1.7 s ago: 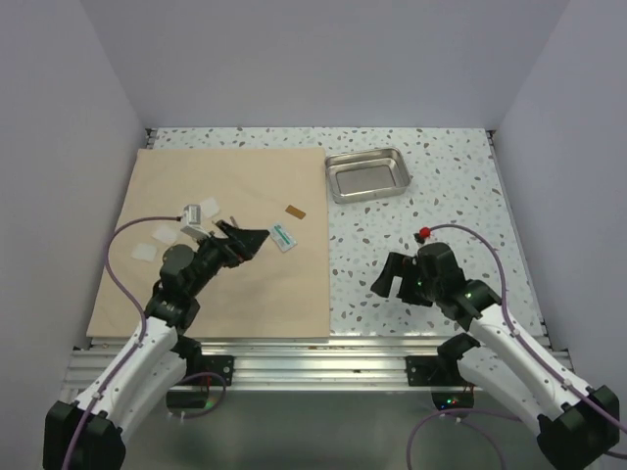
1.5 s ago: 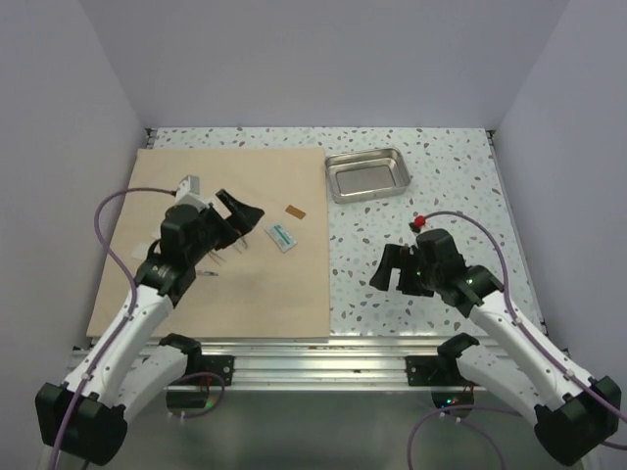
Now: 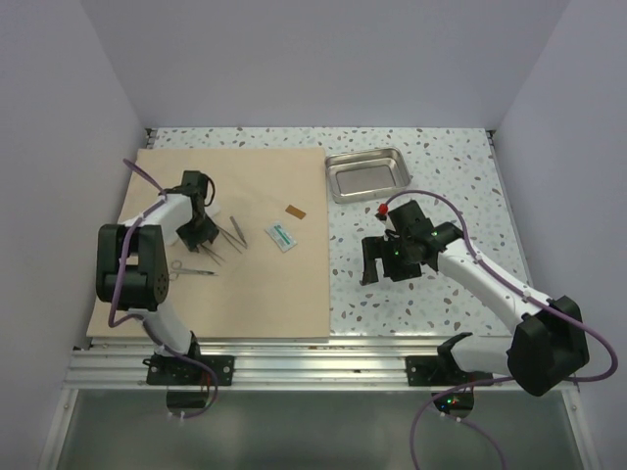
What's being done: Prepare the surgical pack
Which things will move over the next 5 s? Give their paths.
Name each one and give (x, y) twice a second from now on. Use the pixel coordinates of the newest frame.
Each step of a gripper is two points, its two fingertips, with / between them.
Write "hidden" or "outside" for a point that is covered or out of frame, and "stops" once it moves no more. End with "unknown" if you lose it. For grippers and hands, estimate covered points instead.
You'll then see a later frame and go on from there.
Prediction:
steel tweezers: (211, 253) (215, 240) (235, 238) (273, 253) (274, 253) (295, 225) (332, 186) (357, 171) (355, 169) (355, 169) hidden
steel tweezers: (230, 239) (230, 239) (230, 239) hidden hidden hidden (230, 239) (230, 239) (230, 239) (229, 240) (244, 238)
robot's left gripper: (198, 250)/(209, 243) (206, 246)/(206, 246) (241, 234)/(241, 234) (276, 248)/(276, 248) (277, 250)/(277, 250) (270, 242)/(282, 239) (242, 233)/(259, 227) (226, 230)/(243, 221) (219, 238)/(232, 229) (221, 234)/(224, 232) (235, 221)/(235, 221)
robot's right gripper: (364, 282)/(391, 279) (363, 283)/(390, 279) (314, 238)/(335, 242) (275, 229)/(289, 235) (271, 239)/(280, 242) (279, 235)/(279, 235) (360, 157)/(360, 157) (364, 161)/(367, 166) (368, 154)/(379, 164) (369, 178)/(384, 184) (315, 194)/(335, 199)

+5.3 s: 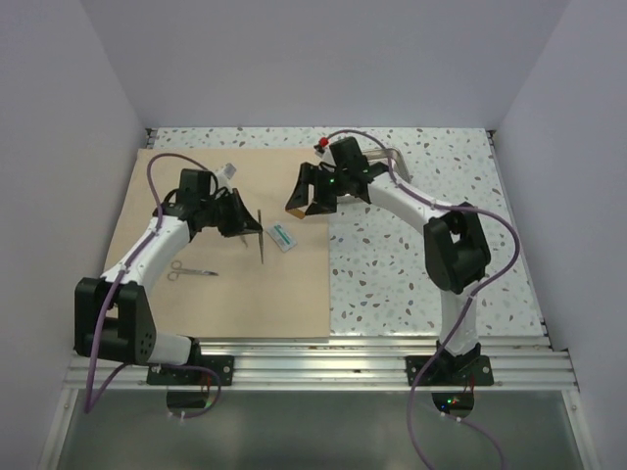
steel tweezers: (261, 236) (275, 244) (317, 205) (356, 169) (354, 170) (354, 170) (354, 170) hidden hidden (354, 170) (354, 170)
slim steel scalpel handle: (239, 232) (239, 232) (239, 232) (239, 232) (239, 232) (239, 232) (238, 231) (240, 234) (271, 229) (278, 231) (324, 190)
robot's left gripper: (261, 229)/(261, 229) (277, 234)/(277, 234) (267, 221)/(280, 217) (239, 231)/(255, 224) (230, 226)/(245, 219) (237, 230)/(240, 228) (237, 226)/(237, 226) (239, 231)/(239, 231) (272, 228)/(272, 228) (278, 230)/(278, 230) (232, 234)/(245, 226)
robot's right gripper: (287, 208)/(305, 213) (264, 216)/(273, 219) (283, 207)/(283, 207) (370, 158)/(370, 158) (365, 151)/(373, 163) (375, 158)/(388, 167) (336, 181)/(352, 186) (315, 192)/(332, 197) (279, 209)/(297, 215) (271, 223)/(276, 224) (314, 182)/(314, 182)

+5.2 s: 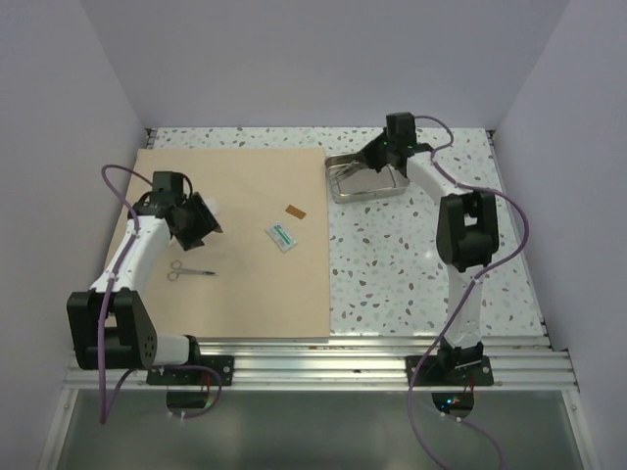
robot's left gripper: (205, 242)/(220, 231) (194, 261)/(207, 247) (185, 269)/(195, 257) (186, 276)/(194, 267) (190, 274)/(194, 270) (192, 272)/(192, 272) (201, 256)/(201, 256) (201, 268)/(208, 262) (205, 272)/(211, 268) (206, 277)/(212, 272) (208, 277)/(209, 276)
robot's right gripper: (352, 159)/(352, 159) (361, 159)/(365, 165) (361, 156)/(371, 166) (351, 180)/(366, 186) (347, 183)/(361, 189) (338, 184)/(353, 189) (310, 197)/(327, 202) (301, 203)/(318, 208) stops

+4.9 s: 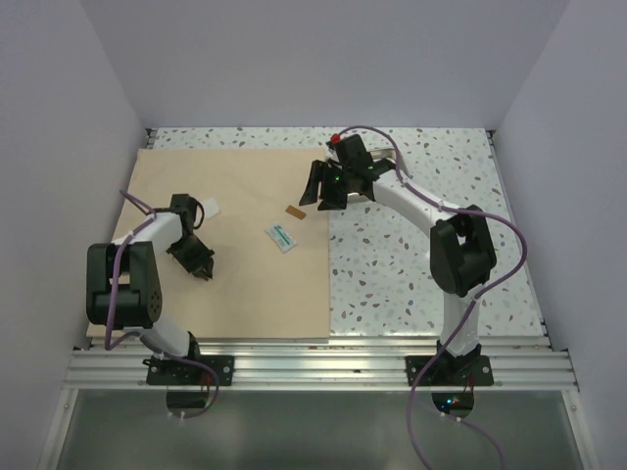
steel scissors: (193, 263) (193, 263) hidden hidden hidden hidden hidden (238, 230) (340, 147) (356, 182) (355, 183)
robot's left gripper: (207, 277)/(210, 275) (208, 277)/(208, 277) (215, 270)/(215, 270) (227, 273)/(227, 273) (230, 286)/(230, 286) (230, 289)/(230, 289) (229, 291)/(229, 291) (208, 256)/(227, 244) (195, 256)/(216, 242) (184, 255)/(205, 241) (179, 246)/(200, 232)
robot's right gripper: (301, 204)/(318, 208) (301, 204)/(318, 208) (300, 204)/(316, 208) (288, 215)/(305, 219) (244, 248)/(262, 251) (219, 275)/(235, 278) (215, 283)/(216, 284) (227, 234)/(227, 234) (340, 143)/(340, 144) (353, 170)/(354, 171) (345, 161)/(357, 173)

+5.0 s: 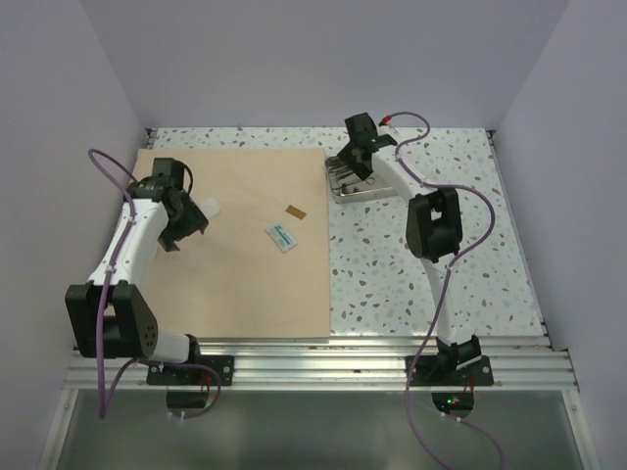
white gauze square: (209, 208) (209, 208) (209, 208) (209, 208) (209, 208) (209, 208) (209, 208) (209, 208) (208, 208) (199, 208) (187, 211)
robot's left gripper: (179, 247)/(200, 233) (185, 231)/(203, 221) (198, 213)/(216, 207) (226, 235)/(244, 227) (211, 202)/(228, 200) (210, 200)/(224, 200) (213, 205)/(221, 205) (211, 208)/(218, 208) (215, 210)/(215, 210) (204, 202)/(204, 202) (188, 206)/(188, 206)
robot's right gripper: (345, 161)/(358, 172) (342, 176)/(359, 182) (349, 214)/(367, 217) (338, 219)/(355, 221) (338, 226)/(355, 228) (337, 230)/(354, 232) stops

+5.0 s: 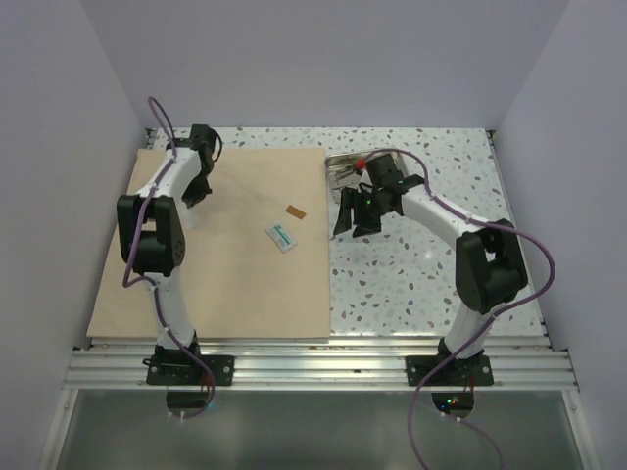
white gauze square: (187, 211) (187, 213) (189, 216) (189, 216) (189, 216) (189, 216) (189, 216) (189, 216) (190, 217) (192, 217) (203, 214)
robot's left gripper: (189, 206)/(189, 206) (187, 213)/(187, 213) (188, 214)/(188, 214) (189, 215)/(189, 215) (191, 217)/(191, 217) (189, 217)/(197, 216) (192, 220)/(203, 219) (192, 220)/(203, 219) (195, 220)/(202, 219) (199, 219)/(199, 219) (204, 213)/(204, 213)

